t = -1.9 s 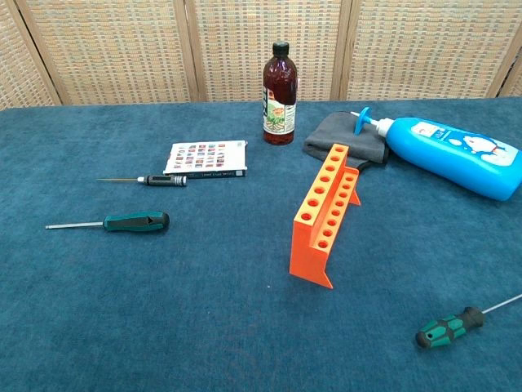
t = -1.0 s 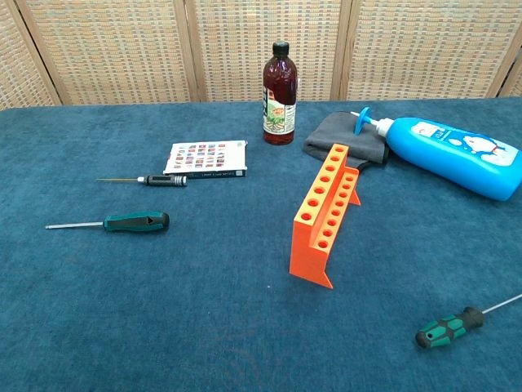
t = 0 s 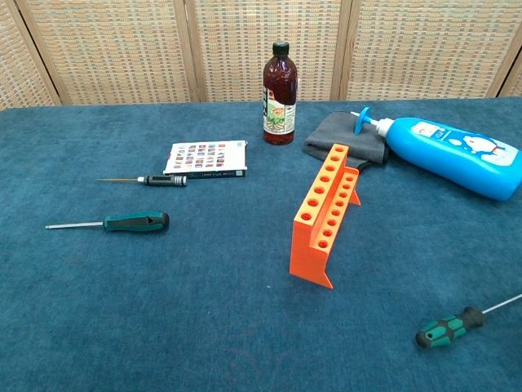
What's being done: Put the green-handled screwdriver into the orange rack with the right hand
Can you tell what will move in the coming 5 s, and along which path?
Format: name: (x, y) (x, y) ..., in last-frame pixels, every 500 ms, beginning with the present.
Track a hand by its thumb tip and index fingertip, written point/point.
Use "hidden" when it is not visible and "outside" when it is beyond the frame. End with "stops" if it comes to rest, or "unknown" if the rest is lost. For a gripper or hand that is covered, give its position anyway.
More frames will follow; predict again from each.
green and black screwdriver: (465, 322) (465, 322) (465, 322) (465, 322) (465, 322) (465, 322) (467, 327) (462, 292) (474, 187) (490, 95) (457, 69)
right robot hand: outside (465, 337)/(431, 283) (462, 335)/(431, 284) (457, 340)/(427, 293) (453, 351)/(425, 306) (450, 353)/(425, 312) (449, 355)/(433, 321) (448, 314)/(438, 280) (467, 186)/(466, 153) (491, 70)/(488, 52) (461, 32)/(464, 29)

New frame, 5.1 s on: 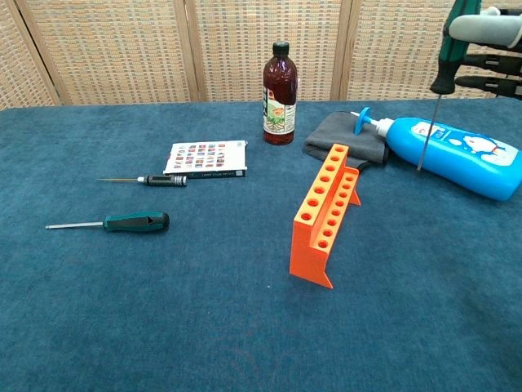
green and black screwdriver: (448, 67) (405, 56) (374, 41) (357, 47) (361, 59) (356, 69) (358, 76) (359, 84) (356, 95) (355, 106) (355, 118)
right robot hand: (453, 29)/(457, 28) (408, 16)/(414, 15) (380, 1)/(386, 1) (364, 7)/(369, 8) (367, 20)/(373, 20) (361, 30)/(366, 30) (363, 38)/(368, 38) (364, 49)/(369, 47) (360, 61)/(366, 59) (359, 74)/(366, 71) (361, 89)/(369, 85)

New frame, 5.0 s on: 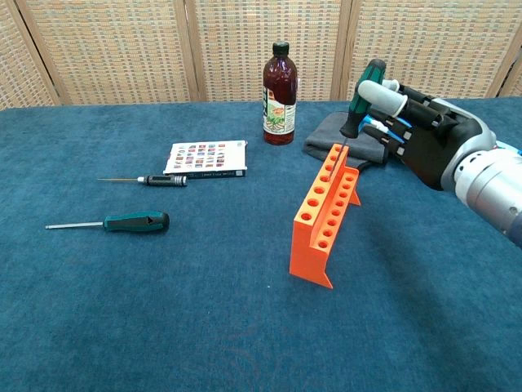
green and black screwdriver: (355, 118) (344, 137) (336, 154) (334, 158) (328, 172) (337, 174) (337, 175) (336, 175) (331, 175) (327, 175) (323, 174)
orange rack: (323, 216) (321, 220) (319, 223) stops
right robot hand: (361, 89)/(369, 85) (350, 111)/(357, 105) (341, 128)/(348, 121) (342, 129)/(348, 119) (344, 128)/(345, 113) (357, 119)/(355, 104) (357, 120)/(353, 106) (341, 112)/(337, 97) (325, 101)/(323, 88) (316, 101)/(315, 88) (315, 99)/(314, 85)

